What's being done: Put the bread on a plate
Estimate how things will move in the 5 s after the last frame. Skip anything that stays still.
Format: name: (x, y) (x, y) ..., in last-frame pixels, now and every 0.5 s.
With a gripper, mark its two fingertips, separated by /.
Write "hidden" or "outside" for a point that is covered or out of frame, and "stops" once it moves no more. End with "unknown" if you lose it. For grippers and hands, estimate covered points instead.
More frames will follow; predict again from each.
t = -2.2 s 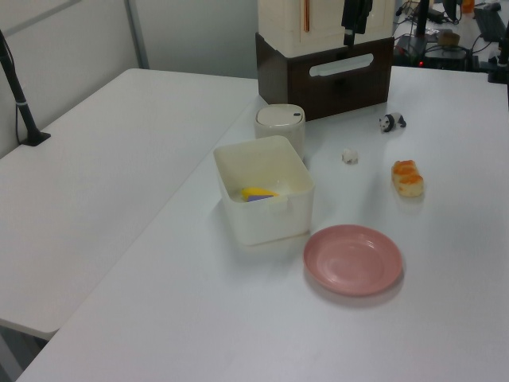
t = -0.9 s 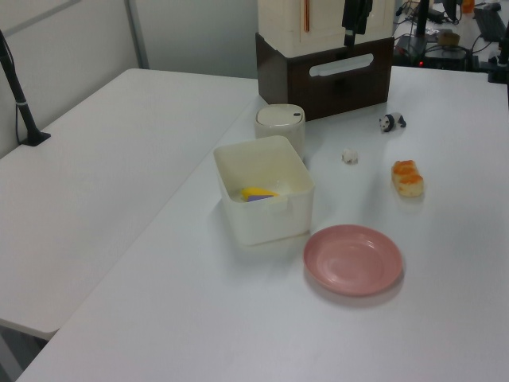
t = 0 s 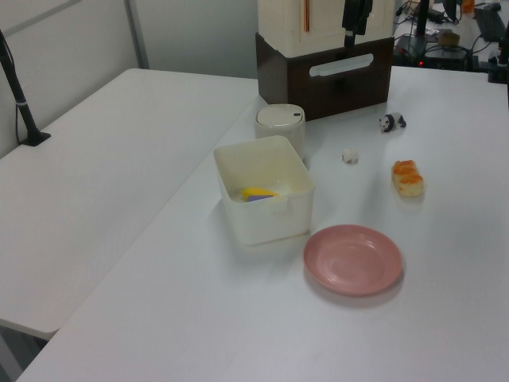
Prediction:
gripper: (360, 37)/(350, 48) (360, 37)/(350, 49) (360, 37)/(350, 49) (360, 38)/(350, 49) (363, 48)/(353, 60) (371, 87)/(367, 105) (388, 129)/(394, 153) (404, 144)/(413, 168) (410, 153)/(421, 177) (411, 164)/(424, 187) (415, 173)/(420, 181)

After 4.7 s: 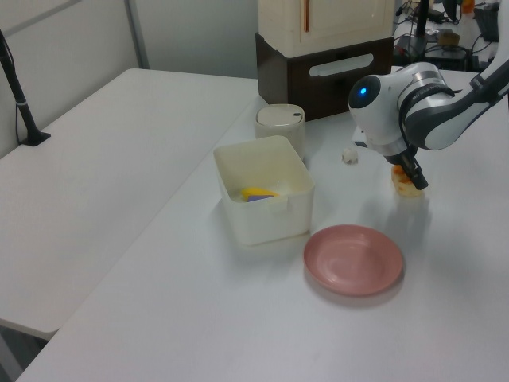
golden bread loaf: (407, 178) (406, 176) (392, 160) (381, 149) (371, 189) (356, 223) (352, 236) (347, 246) (346, 250) stops
gripper: (411, 165)/(423, 187) (416, 175)/(418, 178) (401, 163)/(402, 166) (391, 148)/(393, 151) (385, 172)/(386, 175) (365, 224)/(366, 227) (361, 238)/(362, 241) (362, 234)/(367, 252) (366, 190)/(379, 223) (364, 120)/(376, 143) (373, 63)/(377, 79)

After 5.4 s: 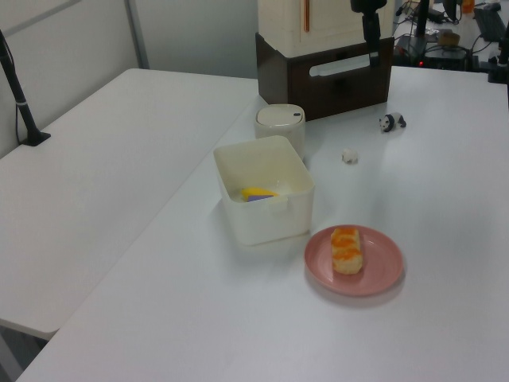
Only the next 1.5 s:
gripper: (375, 53)/(375, 67) (369, 43)/(357, 55) (355, 40)/(340, 52) (355, 39)/(341, 51)

